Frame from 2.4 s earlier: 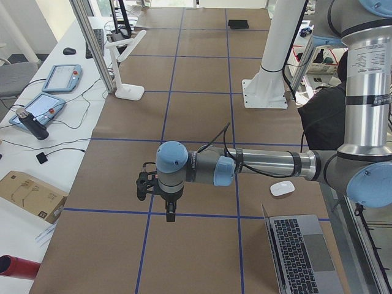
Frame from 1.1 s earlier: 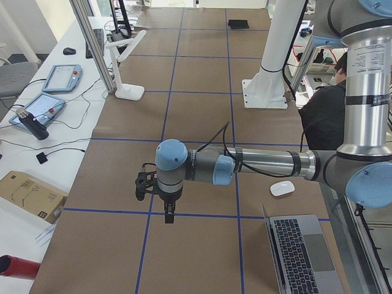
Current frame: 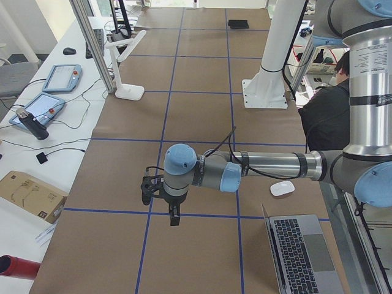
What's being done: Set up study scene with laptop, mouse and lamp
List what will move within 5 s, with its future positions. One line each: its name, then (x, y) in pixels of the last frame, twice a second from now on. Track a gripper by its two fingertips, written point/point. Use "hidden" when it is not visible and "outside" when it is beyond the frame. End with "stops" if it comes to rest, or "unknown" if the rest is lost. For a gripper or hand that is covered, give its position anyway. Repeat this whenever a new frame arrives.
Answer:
grey laptop: (300, 255) (300, 255) (300, 255) (300, 255) (300, 255) (300, 255) (299, 255) (299, 255) (283, 254) (265, 252) (246, 243)
robot's left gripper: (174, 222)/(173, 199) (211, 246)/(198, 223) (255, 256)/(230, 242) (274, 254)/(247, 249) (279, 253)/(253, 250) (284, 254)/(257, 252) (283, 253)/(257, 252) (273, 252)/(262, 251) (268, 245)/(267, 245) (254, 235)/(253, 235) (227, 221)/(226, 221)

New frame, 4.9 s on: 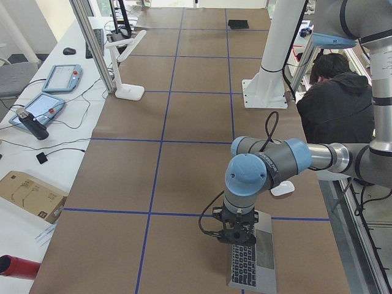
grey laptop: (251, 251) (227, 212) (203, 173) (186, 140) (188, 125) (190, 109) (188, 103) (185, 103) (181, 104) (178, 106) (176, 107)
robot's left gripper: (233, 224)/(232, 224) (205, 190)/(204, 190) (174, 134)/(173, 134) (170, 100)/(169, 100) (173, 81)/(172, 81) (175, 72)/(175, 72) (175, 71)/(174, 71) (169, 73)/(169, 73) (163, 78)/(162, 78) (157, 82)/(157, 82) (154, 86)/(153, 86)

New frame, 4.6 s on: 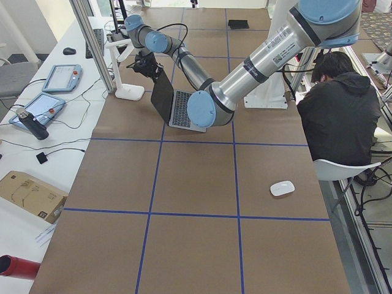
grey laptop: (177, 106) (175, 107) (173, 109) stops
robot's left gripper: (156, 83)/(156, 83) (153, 87)/(152, 87) (151, 89)/(150, 89) (153, 89)/(144, 89) (161, 93)/(145, 89) (174, 100)/(159, 94) (182, 114)/(172, 103) (185, 126)/(182, 114) (186, 126)/(184, 113) (185, 123)/(183, 110) (184, 120)/(183, 107)
robot's right gripper: (195, 8)/(198, 5) (195, 8)/(198, 5) (195, 8)/(198, 5) (194, 8)/(197, 5) (193, 7)/(195, 4) (202, 11)/(202, 8) (219, 16)/(217, 14) (226, 18)/(223, 18) (228, 20)/(223, 20) (231, 21)/(226, 22) (233, 22)/(229, 23)

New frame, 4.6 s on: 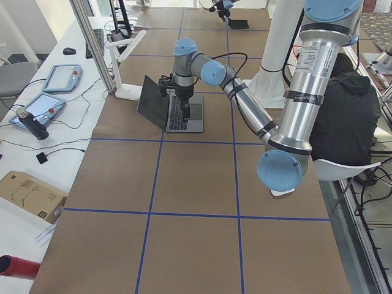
black mouse pad: (238, 24) (239, 24) (240, 24) (239, 25) (236, 25) (228, 27) (215, 31) (211, 40) (207, 49) (202, 58) (198, 66)
robot's left gripper: (185, 122)/(183, 109) (184, 120)/(182, 107) (184, 120)/(182, 107) (184, 119)/(182, 106) (184, 119)/(182, 106) (184, 120)/(181, 107) (183, 121)/(180, 109) (182, 122)/(180, 110) (181, 124)/(179, 111) (180, 125)/(178, 113) (177, 126)/(175, 114)
robot's right gripper: (231, 21)/(226, 22) (234, 22)/(229, 23) (237, 21)/(233, 23) (238, 23)/(235, 23) (235, 20)/(235, 20) (229, 17)/(229, 17) (214, 18)/(214, 18) (207, 27)/(207, 27) (206, 41)/(206, 41) (201, 54)/(201, 54) (195, 64)/(195, 64)

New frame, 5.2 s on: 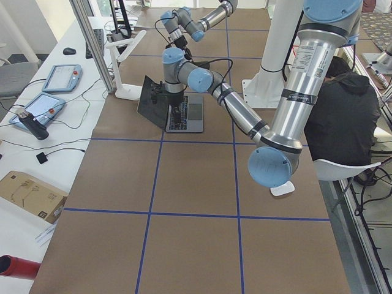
robot's right gripper: (194, 66)/(194, 66) (190, 71)/(190, 71) (188, 74)/(188, 74) (186, 74)/(186, 74) (186, 74)/(186, 74) (185, 75)/(185, 75) (185, 76)/(185, 76) (185, 76)/(185, 76) (186, 77)/(186, 77) (182, 78)/(188, 72) (178, 77)/(186, 71)

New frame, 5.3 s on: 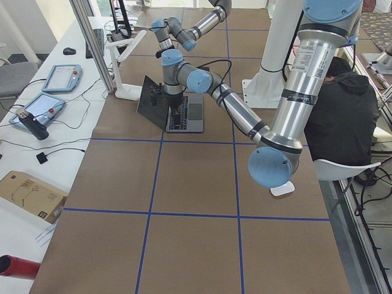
robot's left gripper: (177, 128)/(174, 116) (177, 129)/(175, 117) (185, 147)/(183, 133) (204, 170)/(199, 154) (231, 182)/(224, 166) (252, 186)/(245, 170) (265, 185)/(258, 170) (272, 191)/(266, 175) (276, 196)/(269, 180) (280, 194)/(273, 178) (283, 198)/(277, 182)
robot's right gripper: (176, 78)/(184, 71) (170, 71)/(178, 66) (162, 51)/(170, 48) (162, 36)/(168, 33) (171, 31)/(174, 28) (182, 31)/(183, 27) (186, 31)/(187, 27) (187, 32)/(188, 28) stops

